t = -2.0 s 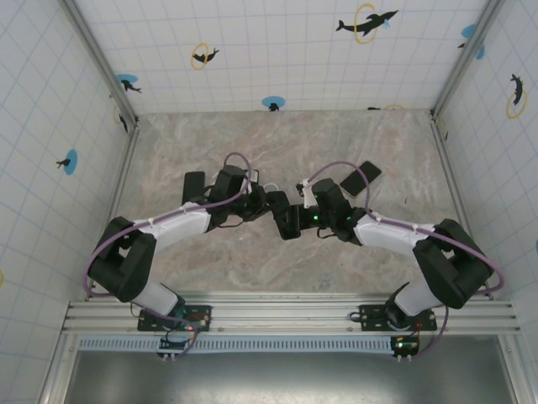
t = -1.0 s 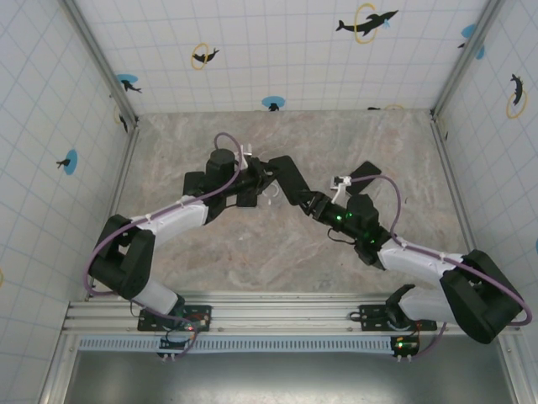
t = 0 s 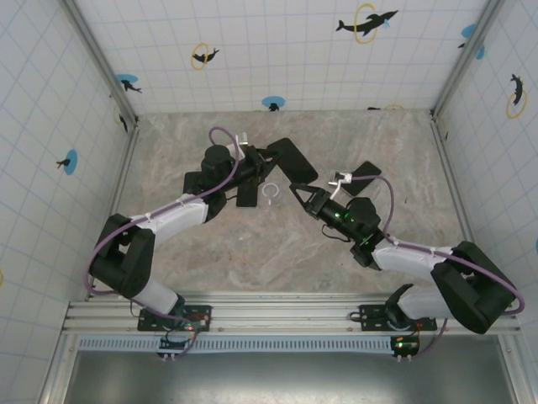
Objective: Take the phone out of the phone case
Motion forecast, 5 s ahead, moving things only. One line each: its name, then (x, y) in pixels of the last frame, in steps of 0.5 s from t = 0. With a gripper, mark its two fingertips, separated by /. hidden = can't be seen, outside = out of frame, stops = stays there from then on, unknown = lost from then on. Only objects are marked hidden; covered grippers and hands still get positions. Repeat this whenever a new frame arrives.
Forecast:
black phone with purple edge: (293, 162) (291, 159) (286, 154) (286, 152) (286, 155) (286, 158) (285, 164) stops
black phone case: (293, 162) (291, 159) (286, 154) (286, 152) (286, 155) (286, 158) (285, 164) stops
robot's left gripper: (282, 154)/(282, 152) (279, 152)/(279, 151) (275, 147)/(274, 145) (276, 146)/(275, 144) (277, 130)/(277, 129) (281, 146)/(281, 147) (282, 151)/(282, 152) (281, 154)/(281, 155) (278, 152)/(278, 153) stops
robot's right gripper: (292, 185)/(292, 186) (291, 183)/(291, 184) (289, 178)/(290, 178) (289, 179)/(292, 178) (304, 187)/(310, 181) (300, 195)/(303, 185) (295, 198)/(296, 191) (291, 199)/(292, 195) (289, 192)/(289, 188) (283, 182)/(285, 175) (287, 180)/(290, 172)

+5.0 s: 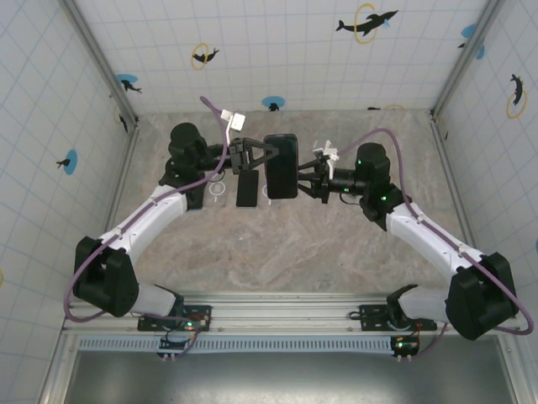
black phone with purple edge: (282, 166) (284, 153) (286, 151) (291, 148) (293, 145) (291, 144) (291, 143) (290, 145) stops
black phone case: (282, 166) (284, 153) (286, 151) (292, 149) (294, 146) (292, 145) (292, 145) (291, 146) stops
robot's left gripper: (278, 151)/(278, 152) (276, 139)/(276, 138) (277, 136)/(277, 135) (274, 147)/(275, 136) (276, 169)/(276, 156) (288, 174)/(288, 161) (291, 171)/(290, 160) (293, 172)/(292, 160) (293, 172)/(291, 161) (290, 173)/(289, 164) (291, 166)/(289, 159)
robot's right gripper: (287, 180)/(289, 172) (294, 167)/(295, 166) (295, 162)/(295, 162) (297, 161)/(297, 162) (303, 156)/(303, 156) (298, 152)/(298, 152) (298, 152)/(298, 153) (298, 152)/(298, 152) (294, 155)/(294, 156) stops

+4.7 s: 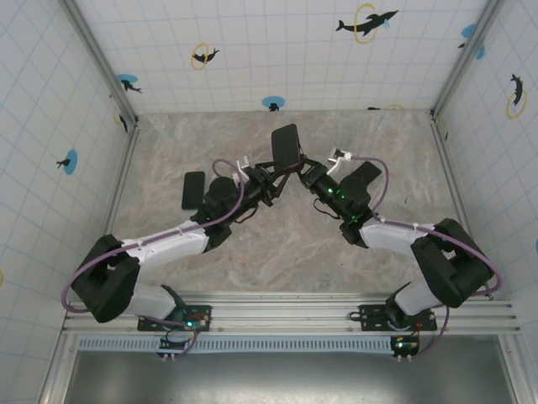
black phone with purple edge: (287, 149) (289, 146) (292, 144) (295, 141) (301, 138) (297, 141) (292, 160) (296, 179) (299, 186) (300, 188) (302, 190)
black phone case: (288, 150) (291, 148) (294, 147) (297, 146) (299, 147) (314, 150) (331, 163) (334, 175) (333, 180) (331, 183) (329, 186)
robot's left gripper: (289, 169)/(287, 161) (292, 161)/(291, 156) (297, 159)/(297, 158) (303, 157)/(303, 155) (310, 151)/(310, 149) (300, 153)/(300, 152) (299, 175)/(299, 173) (301, 192)/(302, 191) (306, 197)/(306, 195) (306, 199)/(307, 193) (305, 212)/(308, 204)
robot's right gripper: (293, 156)/(293, 156) (293, 157)/(293, 157) (298, 154)/(298, 154) (302, 154)/(303, 154) (304, 153)/(305, 154) (318, 160)/(319, 160) (336, 172)/(337, 172) (339, 185)/(339, 185) (338, 187)/(338, 187) (337, 191)/(337, 191) (335, 194)/(335, 194)

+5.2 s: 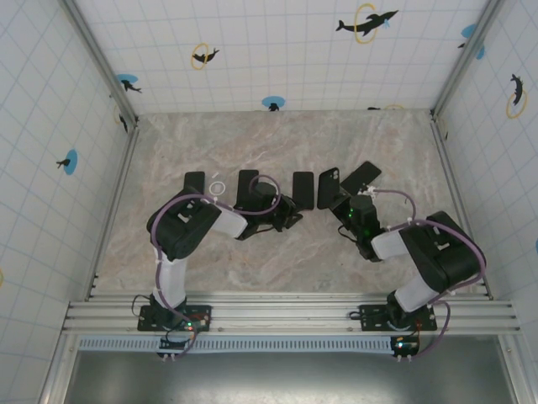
robot's left gripper: (302, 216)/(306, 207) (301, 215)/(306, 205) (300, 206)/(306, 196) (297, 195)/(305, 185) (295, 196)/(304, 186) (295, 196)/(305, 185) (293, 191)/(306, 178) (289, 186)/(303, 174) (287, 186)/(301, 173) (284, 187)/(298, 174) (281, 189)/(294, 176)
robot's right gripper: (333, 195)/(334, 195) (331, 196)/(331, 196) (327, 193)/(331, 197) (328, 197)/(336, 201) (328, 197)/(337, 200) (332, 194)/(344, 199) (354, 179)/(376, 190) (354, 172)/(375, 186) (348, 172)/(370, 185) (349, 177)/(370, 191) (353, 181)/(370, 193)

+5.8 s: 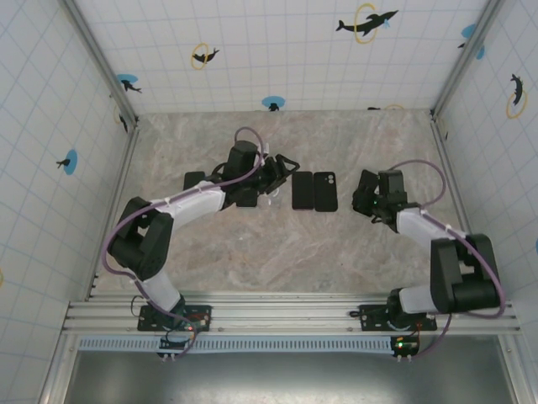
black phone in pale case: (366, 190) (347, 184) (334, 183) (330, 182) (327, 177) (324, 160) (324, 146) (324, 144) (323, 143) stops
robot's left gripper: (286, 179)/(299, 167) (309, 168)/(322, 160) (318, 168)/(329, 164) (324, 171)/(327, 169) (324, 167)/(325, 166) (312, 147)/(313, 145) (313, 137)/(314, 135) (313, 136)/(314, 134) (312, 136)/(313, 134) (306, 134)/(307, 131) (305, 135)/(305, 133)
robot's right gripper: (355, 194)/(374, 202) (334, 192)/(353, 191) (323, 192)/(341, 189) (319, 192)/(337, 188) (319, 189)/(340, 184) (331, 186)/(345, 187) (330, 171)/(332, 175) (330, 167)/(330, 170) (328, 167)/(329, 168) (323, 163)/(324, 163) (322, 166)/(323, 166)

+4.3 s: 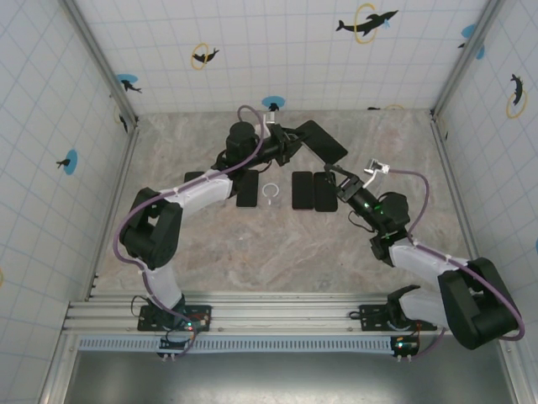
black phone in pale case: (322, 142) (318, 140) (316, 146) (304, 154) (297, 161) (294, 167) (292, 169) (288, 171) (286, 165) (286, 157) (286, 154)
robot's left gripper: (310, 136)/(310, 134) (304, 135)/(304, 133) (310, 137)/(310, 135) (292, 138)/(293, 137) (291, 147)/(291, 148) (289, 153)/(289, 155) (288, 156)/(288, 157) (286, 157)/(286, 159) (286, 152)/(286, 153) (287, 144)/(287, 145) (287, 139)/(287, 140)
robot's right gripper: (327, 165)/(327, 166) (322, 165)/(323, 165) (323, 173)/(326, 173) (321, 178)/(330, 173) (310, 196)/(313, 187) (305, 195)/(306, 190) (303, 197)/(303, 193) (299, 200)/(299, 197) (297, 195)/(298, 191) (295, 187)/(296, 184) (295, 182)/(296, 179)

